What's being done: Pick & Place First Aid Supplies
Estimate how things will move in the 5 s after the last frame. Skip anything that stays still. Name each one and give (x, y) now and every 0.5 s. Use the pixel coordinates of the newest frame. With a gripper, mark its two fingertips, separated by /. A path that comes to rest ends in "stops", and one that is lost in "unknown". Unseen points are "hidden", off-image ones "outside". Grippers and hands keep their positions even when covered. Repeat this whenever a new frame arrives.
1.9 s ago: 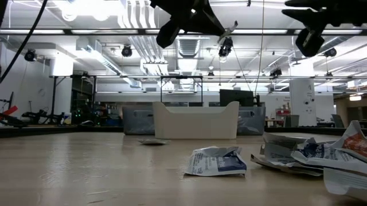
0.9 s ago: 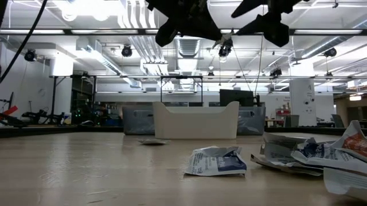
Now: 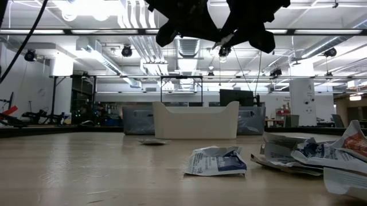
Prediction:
crumpled white sachet: (223, 41) (224, 48) (232, 66) (232, 85) hidden hidden hidden hidden hidden hidden hidden
robot's left gripper: (219, 37)/(219, 37) (219, 37)/(219, 37) (202, 48)/(206, 45) (177, 64)/(180, 63) (164, 69)/(166, 67) (159, 74)/(161, 73) (160, 74)/(162, 73) (164, 67)/(165, 65) (163, 67)/(165, 64) (153, 110)/(154, 110) (141, 123)/(146, 121)
robot's right gripper: (219, 40)/(223, 48) (225, 46)/(225, 46) (235, 66)/(235, 66) (235, 82)/(235, 82) (225, 107)/(225, 107) (227, 110)/(227, 110) (231, 110)/(233, 110) (245, 85)/(247, 86) (262, 68)/(264, 70) (274, 63)/(275, 67) (275, 65)/(276, 68)

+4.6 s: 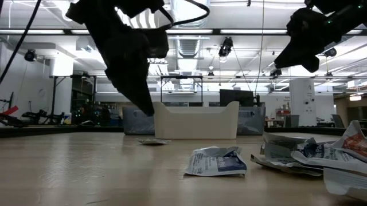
flat white sachet: (154, 141) (154, 141) (154, 141) (154, 141) (152, 141) (144, 140) (138, 137) (159, 129) (189, 86) (216, 49) (214, 53)
robot's left gripper: (152, 112)/(153, 112) (140, 126)/(145, 124) (142, 133)/(148, 131) (137, 135)/(143, 133) (136, 136)/(149, 132) (129, 151)/(141, 148) (134, 150)/(135, 150) (157, 136)/(157, 136) (202, 96)/(202, 96) (213, 48)/(213, 48) (210, 51)/(210, 51)
robot's right gripper: (275, 63)/(276, 67) (275, 65)/(276, 68) (274, 64)/(275, 67) (274, 63)/(275, 68) (274, 64)/(275, 67) (274, 63)/(275, 67) (274, 63)/(274, 67) (273, 62)/(274, 66) (273, 57)/(273, 63) (256, 55)/(257, 66) (233, 49)/(234, 62)

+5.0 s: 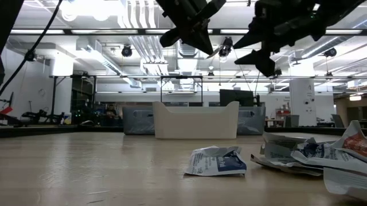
flat white sachet: (214, 53) (213, 55) (216, 56) (219, 57) (221, 63) (227, 80) hidden hidden hidden hidden hidden
robot's left gripper: (210, 51)/(210, 51) (208, 54)/(208, 54) (210, 52)/(210, 52) (213, 49)/(213, 49) (208, 48)/(212, 46) (177, 61)/(182, 61) (161, 65)/(165, 64) (142, 64)/(146, 62) stops
robot's right gripper: (233, 49)/(234, 62) (219, 49)/(221, 62) (216, 51)/(219, 64) (217, 56)/(218, 59) (218, 61)/(218, 61) (231, 82)/(231, 82) (240, 98)/(240, 98) (236, 111)/(236, 111) (228, 117)/(230, 118) (228, 102)/(232, 104) (243, 66)/(244, 70)

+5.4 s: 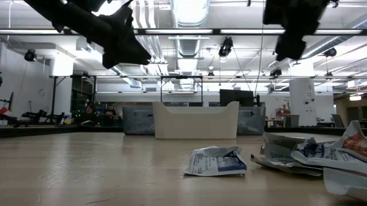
blue and white medicine packet: (216, 163) (216, 163) (216, 163) (216, 163) (216, 163) (216, 163) (216, 163) (215, 164) (214, 164) (215, 150) (219, 112)
creased white printed packet: (218, 153) (218, 153) (218, 153) (218, 153) (218, 153) (218, 153) (218, 153) (222, 150) (227, 146) (230, 145) (229, 150)
robot's left gripper: (148, 61)/(150, 57) (152, 37)/(153, 30) (160, 9)/(163, 1) (184, 38)/(187, 29) (211, 75)/(208, 70) (230, 100)/(226, 95) (231, 123)/(227, 120) (229, 133)/(226, 133) (230, 137)/(228, 137) (226, 159)/(225, 160) (227, 159)/(227, 159)
robot's right gripper: (279, 51)/(277, 59) (306, 48)/(302, 56) (299, 41)/(296, 47) (301, 36)/(298, 43) (301, 38)/(298, 44) stops

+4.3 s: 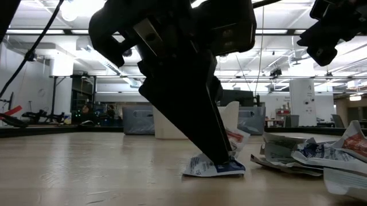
blue and white medicine packet: (214, 165) (217, 127) (221, 89) (228, 65) (237, 50) (247, 35) (245, 35) (239, 41) stops
creased white printed packet: (231, 143) (230, 148) (229, 154) (228, 156) stops
robot's left gripper: (227, 157)/(225, 157) (226, 159)/(226, 160) (227, 141)/(227, 141) (256, 21)/(256, 21) (257, 28)/(257, 28) (241, 34)/(241, 34) (240, 33)/(240, 33) (229, 42)/(229, 42) (234, 37)/(234, 37) stops
robot's right gripper: (301, 40)/(299, 44) (301, 39)/(298, 45) (301, 40)/(299, 44) (300, 38)/(298, 44) (288, 25)/(285, 32) (269, 37)/(271, 48) (256, 34)/(261, 47) (250, 35)/(255, 48) (247, 39)/(253, 51) (242, 41)/(247, 51) (242, 47)/(243, 49)

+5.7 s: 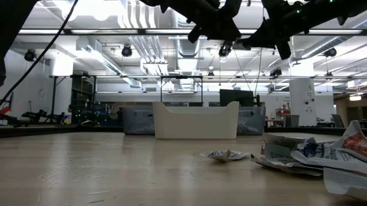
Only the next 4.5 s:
blue and white medicine packet: (241, 45) (243, 48) (244, 51) (236, 65) (232, 76) hidden hidden hidden hidden hidden
robot's left gripper: (233, 36)/(237, 34) (213, 31)/(219, 28) (194, 37)/(200, 32) (161, 37)/(165, 30) (134, 39)/(136, 33) (131, 47)/(132, 42) (124, 48)/(124, 43) (122, 50)/(123, 46) stops
robot's right gripper: (243, 46)/(243, 46) (244, 48)/(244, 48) (245, 52)/(245, 52) (239, 66)/(239, 66) (233, 75)/(233, 75) (233, 95)/(233, 95) (227, 108)/(227, 108) (225, 115)/(225, 115) (226, 115)/(229, 115) (233, 105)/(237, 105)

